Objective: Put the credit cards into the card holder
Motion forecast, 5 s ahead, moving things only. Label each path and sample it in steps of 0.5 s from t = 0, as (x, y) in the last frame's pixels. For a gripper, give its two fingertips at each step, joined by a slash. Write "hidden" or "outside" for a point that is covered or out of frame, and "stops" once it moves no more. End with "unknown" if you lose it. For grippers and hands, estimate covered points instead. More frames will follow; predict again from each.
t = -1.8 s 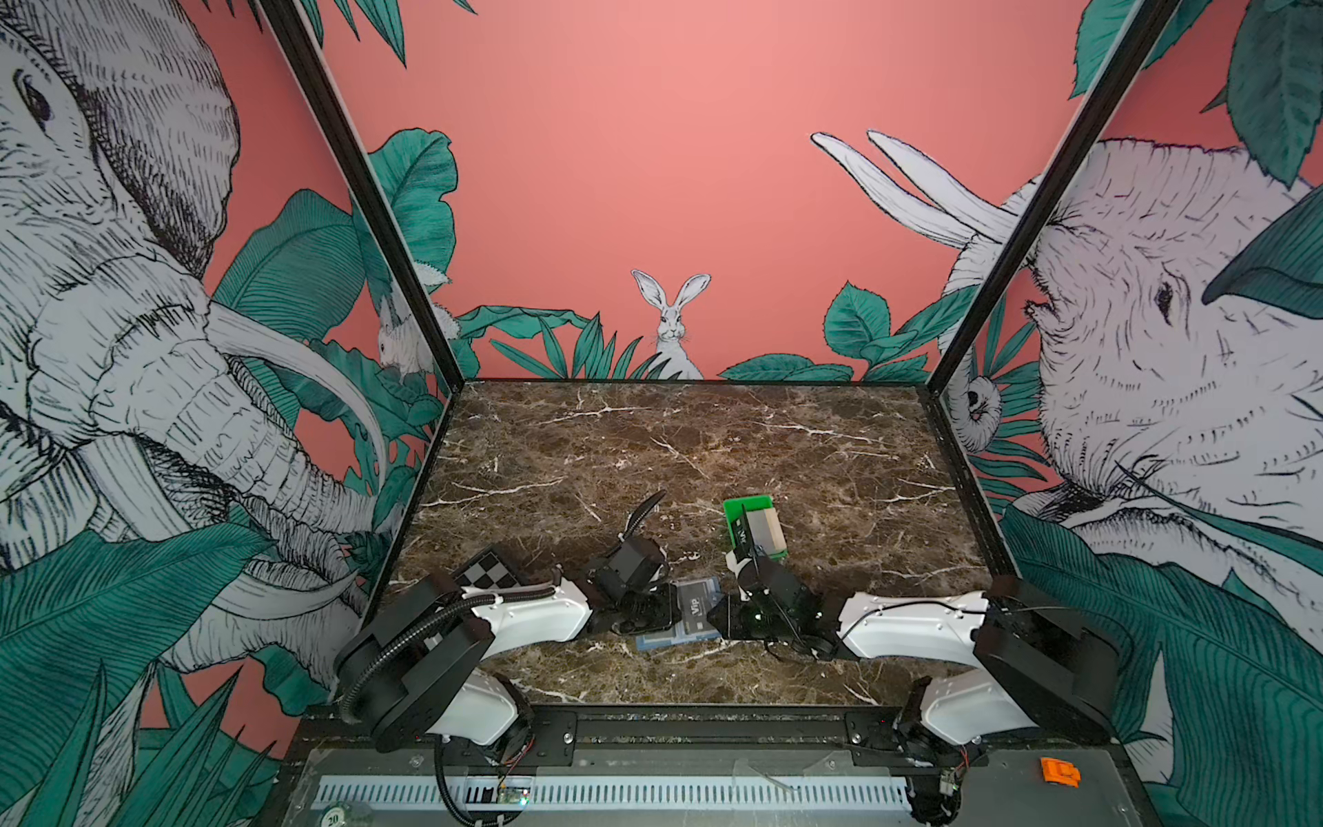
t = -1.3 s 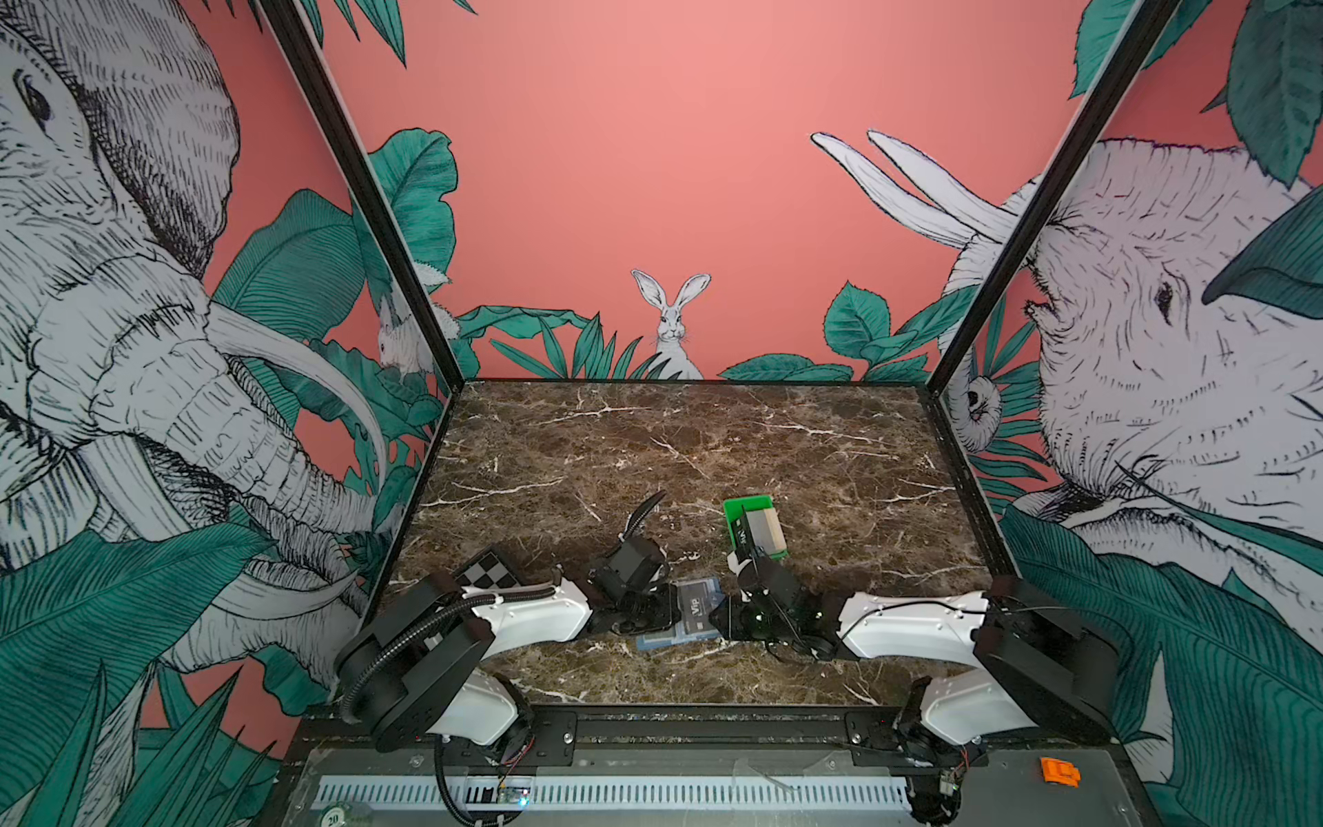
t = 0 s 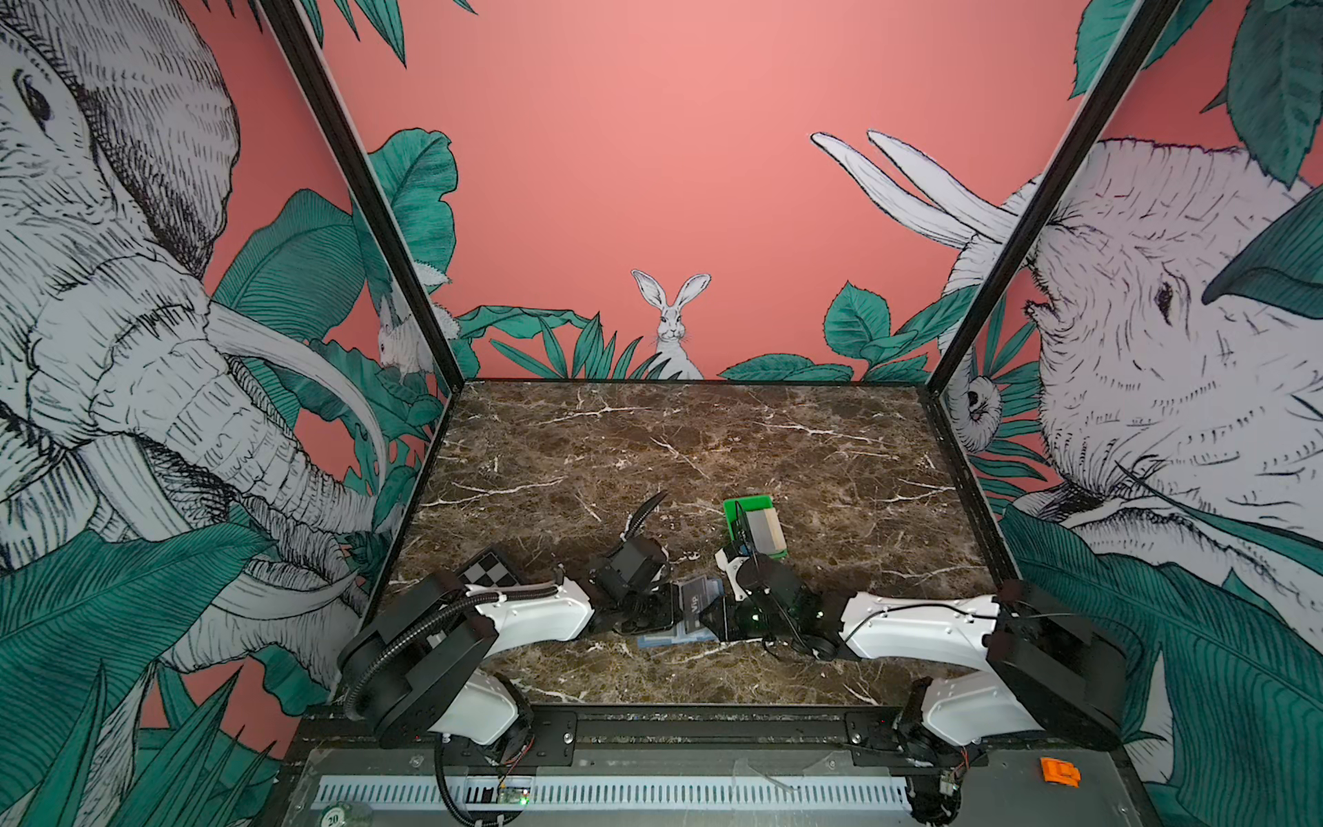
black VIP credit card: (692, 602) (678, 605) (665, 608) stops
robot's left gripper: (687, 618)/(687, 617) (688, 616)/(690, 615) (659, 591)/(662, 590) (649, 580)/(652, 579) (654, 582)/(658, 580) (665, 589)/(670, 588) (693, 566)/(700, 565) (719, 536)/(726, 536) (741, 527)/(746, 527) stops
robot's right gripper: (699, 619)/(706, 619) (688, 615)/(697, 613) (673, 613)/(685, 610) (654, 610)/(666, 607) (671, 602)/(685, 598) (704, 580)/(742, 577) (757, 556)/(807, 555) (774, 540)/(816, 542) (765, 535)/(807, 537) (755, 534)/(797, 535) (752, 534)/(795, 535)

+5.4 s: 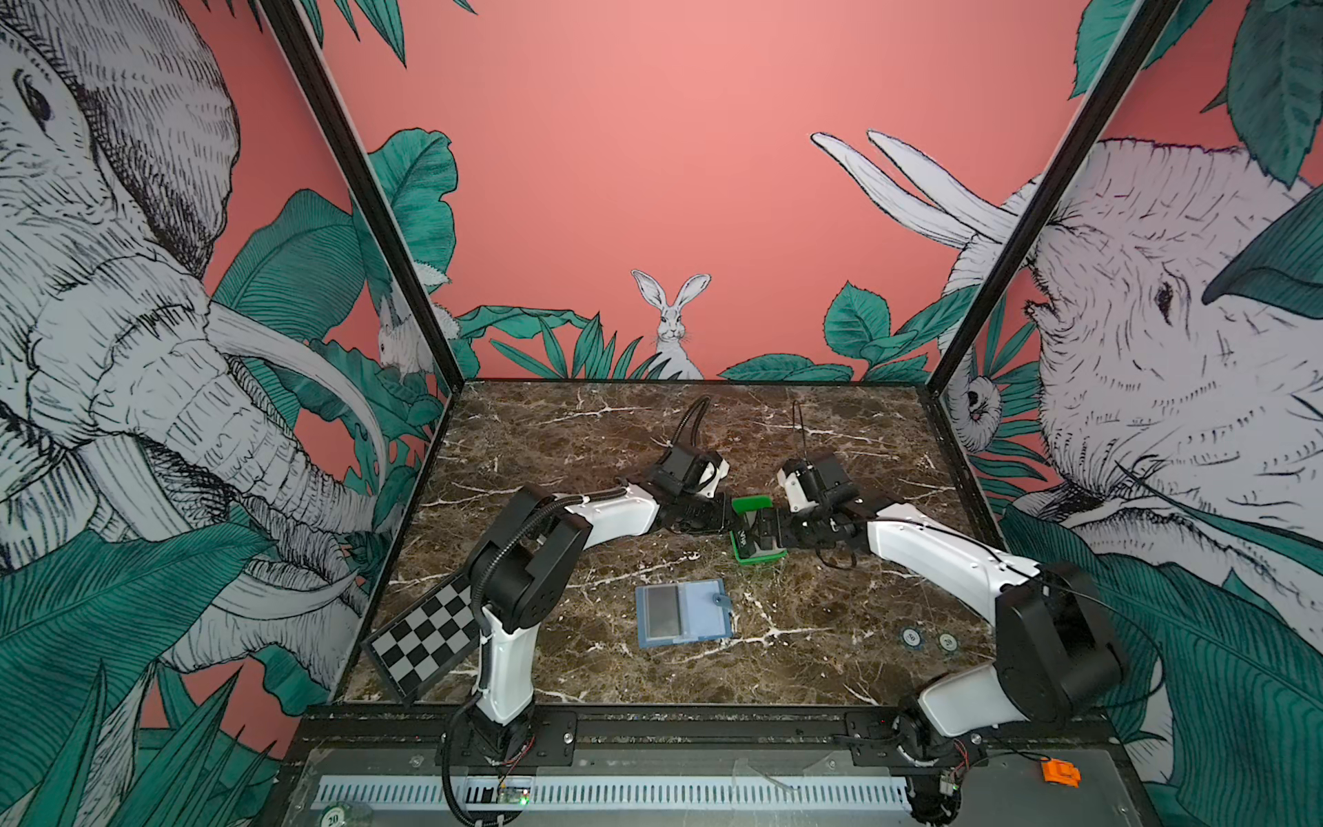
robot's right gripper: (751, 534)/(795, 534) (749, 537)/(793, 536) (746, 539)/(790, 537) (747, 537)/(791, 535) (751, 532)/(795, 529) (752, 520)/(790, 520) (754, 523)/(769, 525) (750, 528)/(760, 529) stops

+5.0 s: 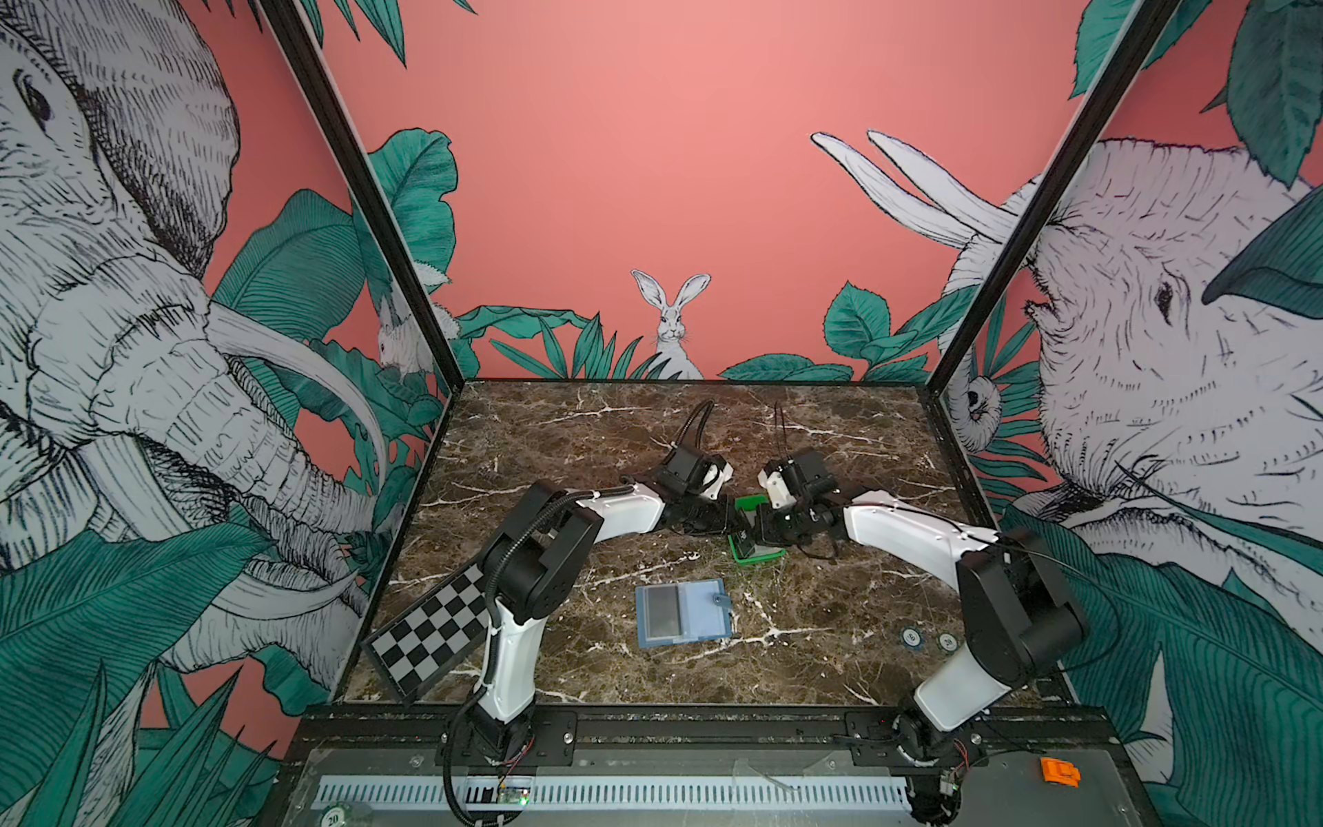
black VIP credit card: (757, 531) (757, 531) (757, 531) (760, 533) (765, 535) (764, 546) (759, 559) (746, 544) stops
robot's left gripper: (745, 526)/(748, 526) (745, 525)/(748, 525) (742, 522)/(745, 521) (743, 515)/(747, 515) (738, 510)/(743, 509) (723, 565)/(731, 564) (698, 586)/(707, 584) (706, 590)/(713, 586) (713, 587)/(719, 583) (716, 584)/(722, 579) (722, 580)/(726, 575)
robot's right gripper: (750, 536)/(752, 536) (753, 533)/(754, 533) (761, 530)/(762, 531) (772, 536)/(774, 536) (778, 541)/(780, 541) (780, 556)/(782, 556) (772, 565)/(774, 566) (757, 548)/(758, 549) (754, 541)/(755, 542) (751, 545)/(752, 546) (748, 558)/(748, 559)

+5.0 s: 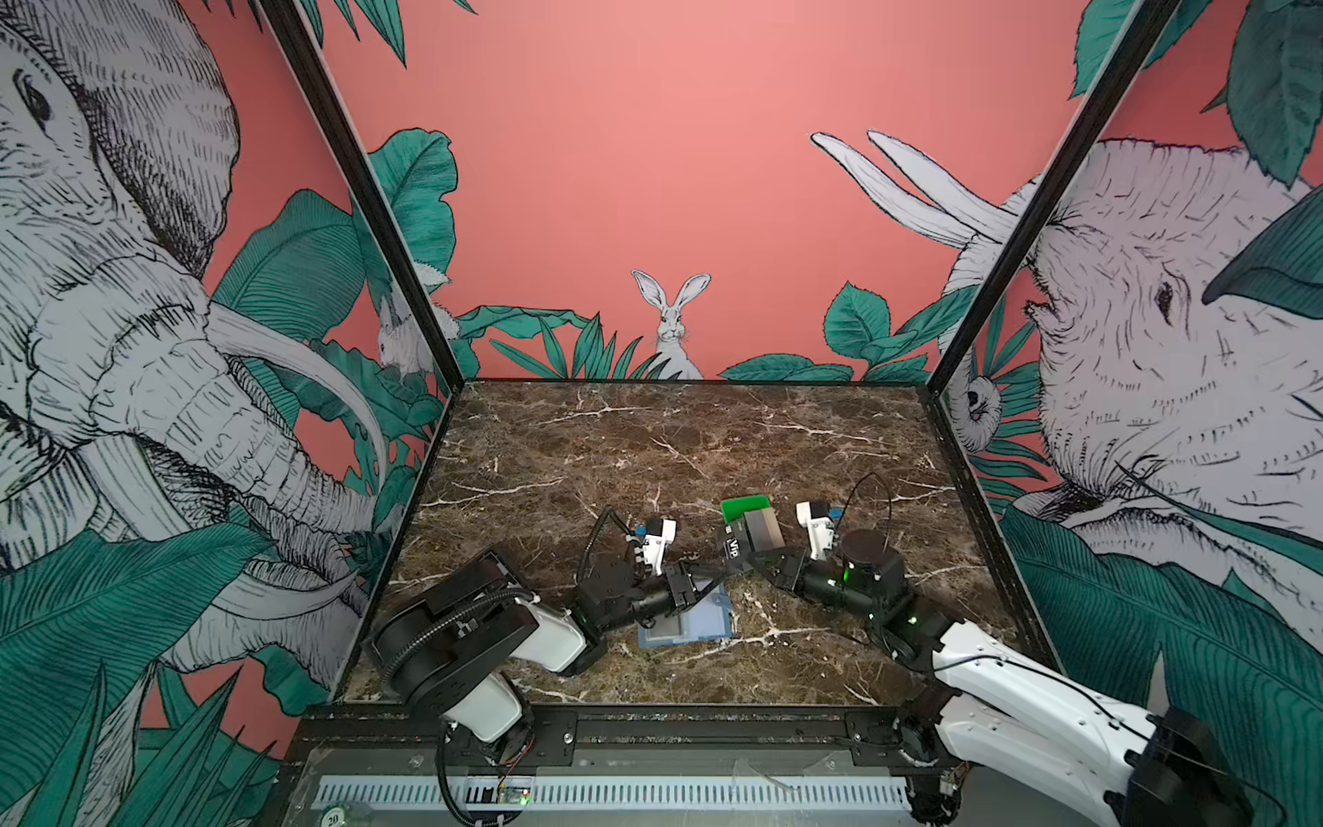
black VIP credit card: (736, 546) (730, 548) (728, 548) (726, 548) (726, 548) (707, 555) (684, 564) (671, 588) (662, 601) stops
robot's left gripper: (722, 580)/(727, 575) (723, 577)/(726, 573) (720, 569)/(721, 567) (720, 567)/(720, 567) (720, 565)/(720, 565) (705, 557)/(705, 557) (676, 573)/(676, 573) (665, 598)/(665, 598) (661, 612)/(661, 612) stops
robot's right gripper: (747, 558)/(748, 559) (745, 561)/(746, 562) (744, 564)/(745, 565) (742, 563)/(743, 564) (742, 564)/(745, 566) (737, 556)/(760, 571) (719, 580)/(752, 582) (720, 592)/(742, 593) (718, 604)/(735, 605) (720, 618)/(733, 618) (724, 623)/(733, 623)

